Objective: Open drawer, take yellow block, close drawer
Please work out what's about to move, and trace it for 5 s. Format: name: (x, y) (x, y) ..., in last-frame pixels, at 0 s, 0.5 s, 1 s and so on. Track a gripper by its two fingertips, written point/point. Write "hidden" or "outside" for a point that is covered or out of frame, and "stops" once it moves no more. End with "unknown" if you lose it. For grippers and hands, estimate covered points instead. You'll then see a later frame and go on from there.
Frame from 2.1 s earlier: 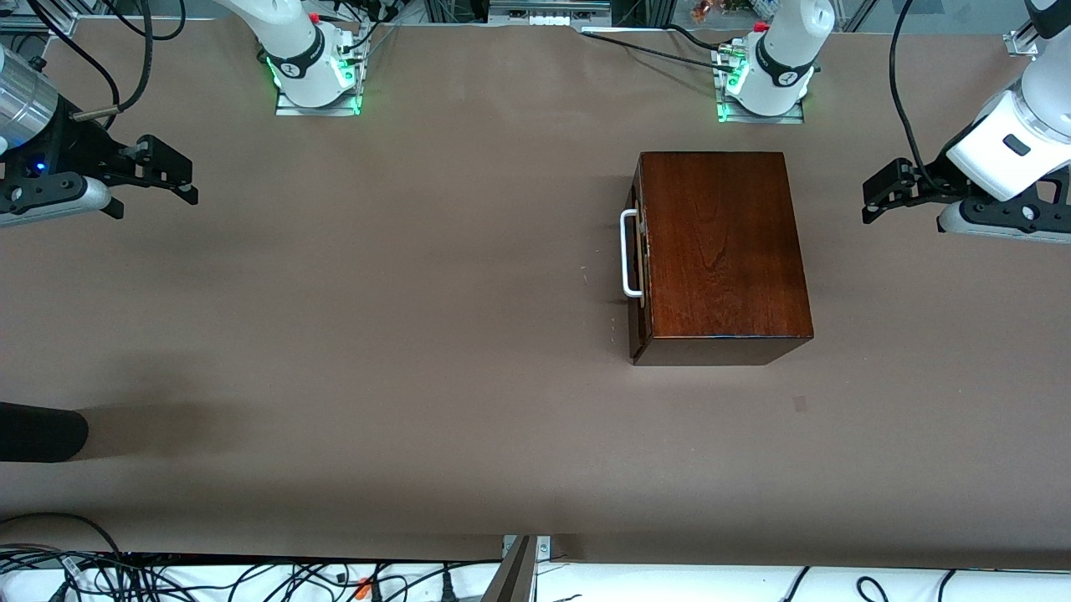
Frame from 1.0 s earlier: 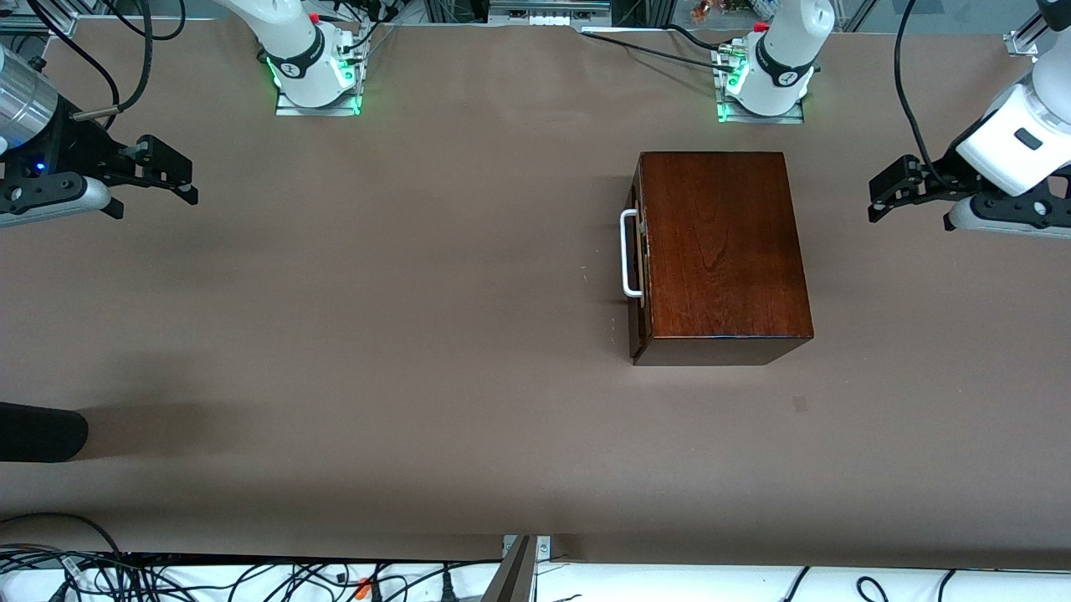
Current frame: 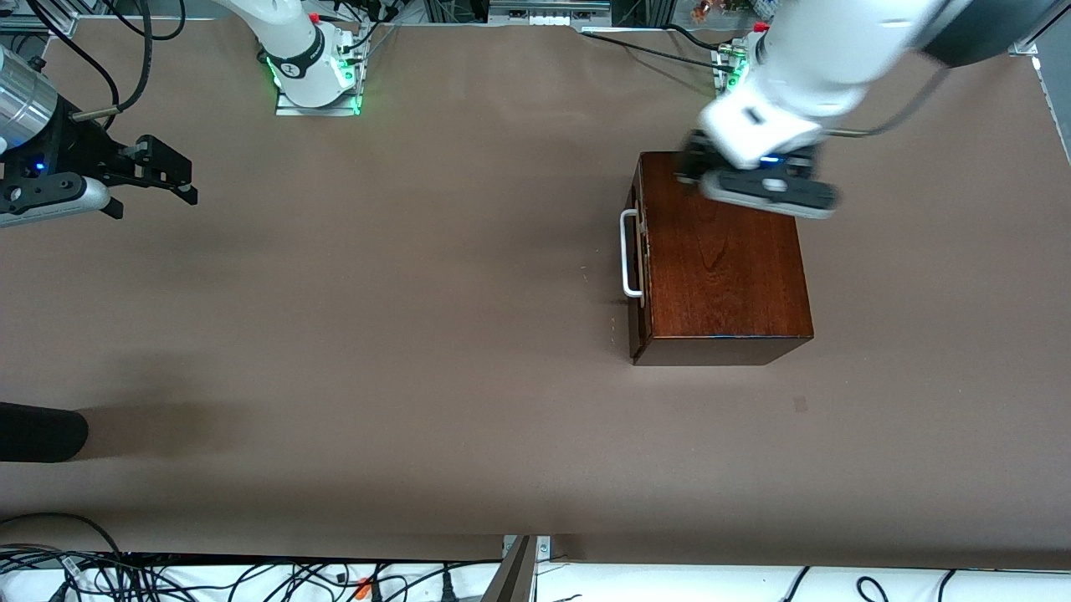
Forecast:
robot's left gripper: (689, 190)/(755, 203) (561, 173)/(620, 182) (557, 205)/(610, 204) (558, 229)/(607, 230) (574, 243)/(622, 243) (584, 259)/(630, 257) (584, 265)/(629, 260) (586, 270)/(631, 266) (581, 272)/(626, 268) (569, 271)/(614, 268) (563, 270)/(608, 268)

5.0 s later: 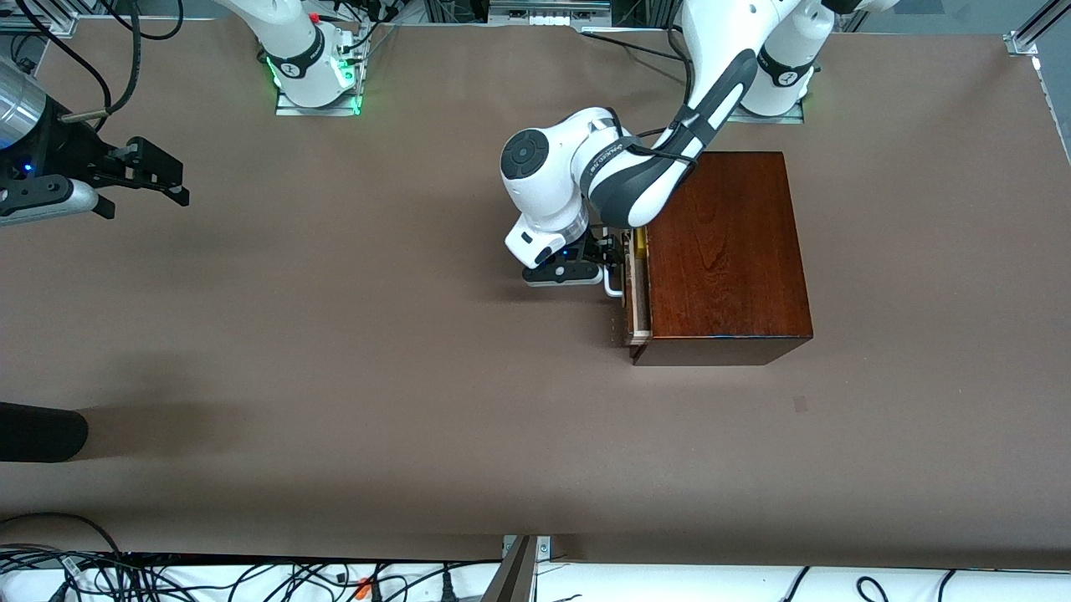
wooden drawer with white handle: (684, 256) (680, 256) (675, 256) (669, 256) (660, 256) (649, 256) (638, 256) (633, 256) stops
yellow block: (649, 239) (645, 239) (640, 239) (634, 239) (625, 239) (614, 239) (603, 239) (598, 239) stops
robot's left gripper: (563, 270)/(608, 268) (560, 271)/(606, 268) (556, 271)/(602, 266) (548, 271)/(593, 266) (533, 264)/(578, 259) (526, 264)/(571, 259) (512, 263)/(557, 259) (505, 261)/(551, 257) (505, 259)/(551, 255) (499, 219)/(547, 213) (580, 201)/(640, 189)

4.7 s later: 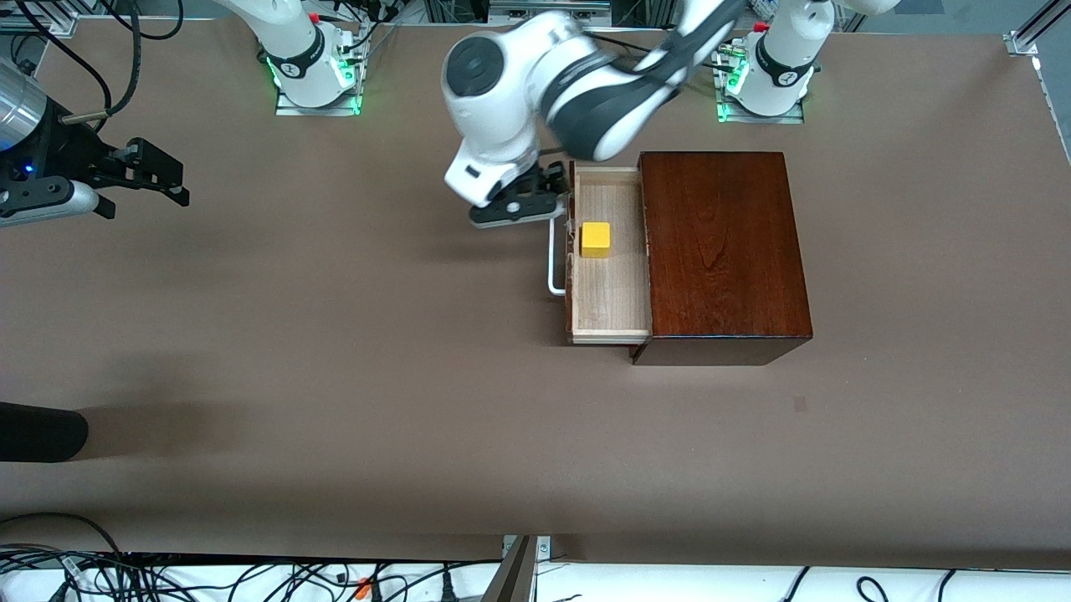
robot's left gripper: (500, 208)/(550, 200) (632, 196)/(695, 184) (763, 185)/(830, 178) (849, 188)/(916, 187) (866, 196)/(932, 203) (862, 198)/(929, 206) (869, 198)/(936, 205) stops
robot's right gripper: (116, 212)/(184, 201) (116, 212)/(184, 201) (137, 212)/(205, 198) (261, 204)/(324, 177) (442, 216)/(486, 179) (551, 236)/(572, 192) (582, 255)/(586, 212) (586, 256)/(588, 214) (594, 259)/(595, 217) (595, 263)/(592, 222) (592, 265)/(590, 226)

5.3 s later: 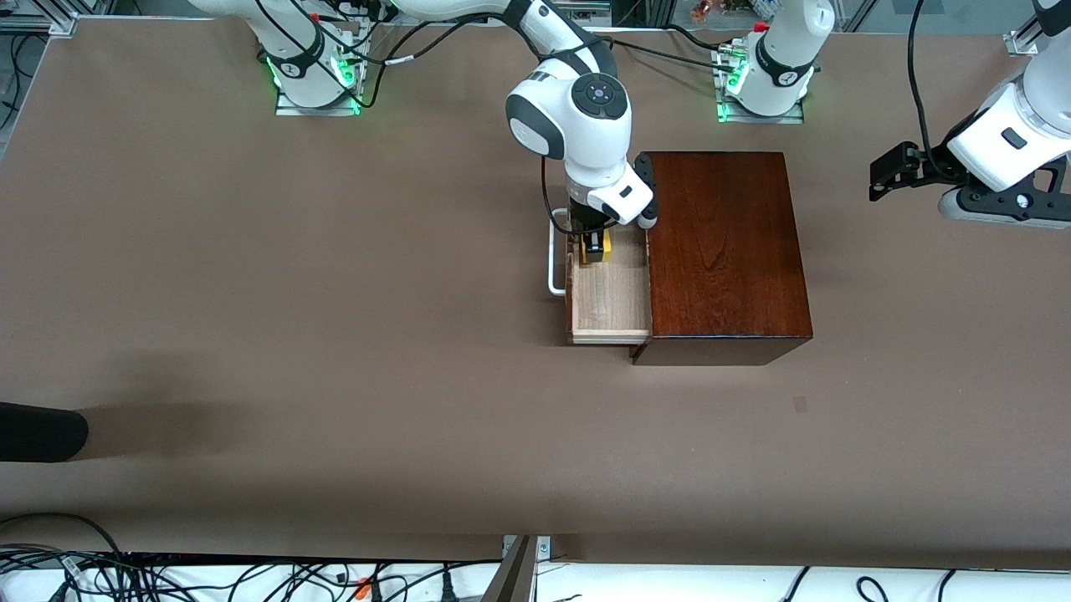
yellow block: (596, 241) (596, 242) (597, 220) (543, 230) (422, 275) (303, 296) (243, 293) (224, 285) (252, 280) (260, 285) (270, 292)
robot's left gripper: (873, 195)/(941, 202) (873, 194)/(941, 201) (873, 194)/(941, 201) (879, 200)/(949, 207) (850, 207)/(917, 216) (658, 180)/(719, 202) (526, 156)/(569, 190) (515, 177)/(532, 223) (535, 217)/(535, 262) (548, 219)/(546, 264) (555, 213)/(556, 257)
robot's right gripper: (591, 261)/(590, 234) (591, 259)/(589, 235) (592, 235)/(591, 209) (552, 233)/(559, 204) (406, 288)/(425, 257) (261, 306)/(291, 278) (219, 297)/(251, 274) (202, 285)/(233, 269) (237, 279)/(267, 271) (246, 283)/(275, 278) (253, 289)/(281, 285)

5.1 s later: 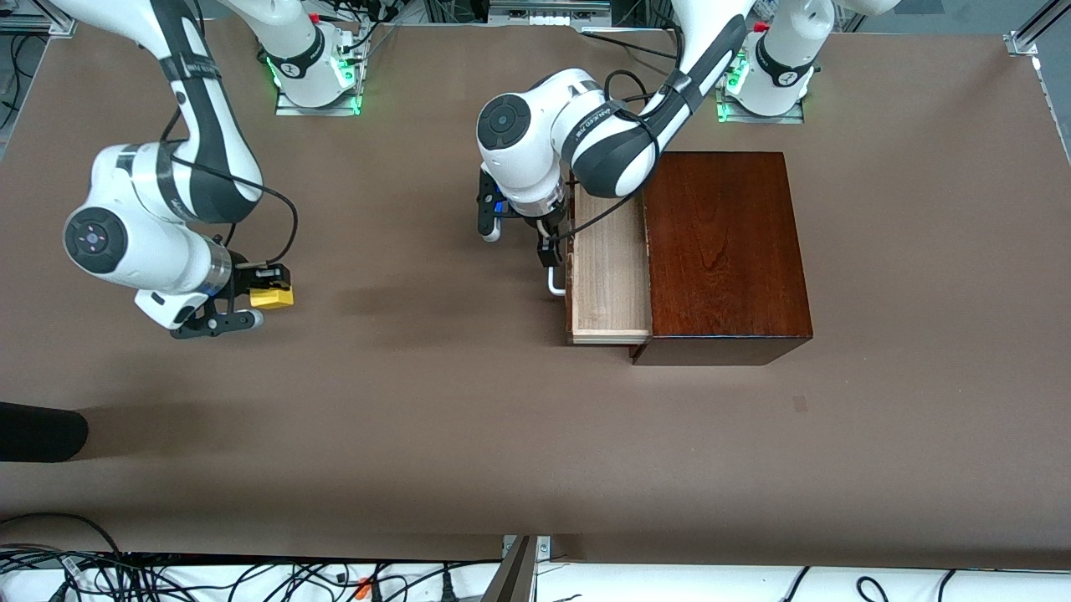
wooden drawer with white handle: (629, 256) (629, 256) (633, 256) (653, 256) (677, 256) (691, 256) (703, 256) stops
yellow block: (271, 293) (286, 305) (296, 310) (303, 303) stops
robot's left gripper: (557, 214)/(557, 258) (559, 215)/(556, 259) (564, 219)/(561, 263) (591, 225)/(591, 271) (612, 228)/(613, 275) (632, 231)/(635, 278) (636, 232)/(642, 278) (595, 227)/(628, 269) (676, 214)/(734, 245) (823, 204)/(897, 220) (873, 195)/(946, 206)
robot's right gripper: (255, 290)/(283, 286) (270, 307)/(297, 303) (281, 309)/(307, 307) (289, 302)/(314, 300) (284, 301)/(317, 299) (267, 311)/(312, 308) (238, 320)/(289, 314) (211, 296)/(267, 288) (168, 251)/(231, 240) (134, 210)/(202, 199) (121, 203)/(191, 190)

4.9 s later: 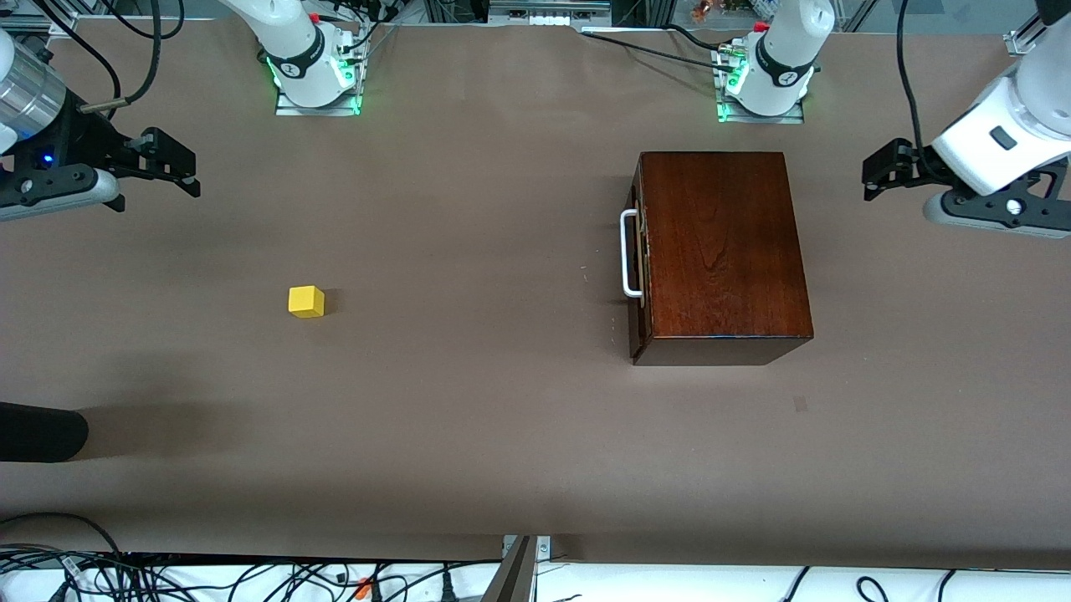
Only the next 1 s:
robot's right gripper: (126, 205)/(195, 192) (109, 193)/(181, 180) (103, 200)/(176, 189)

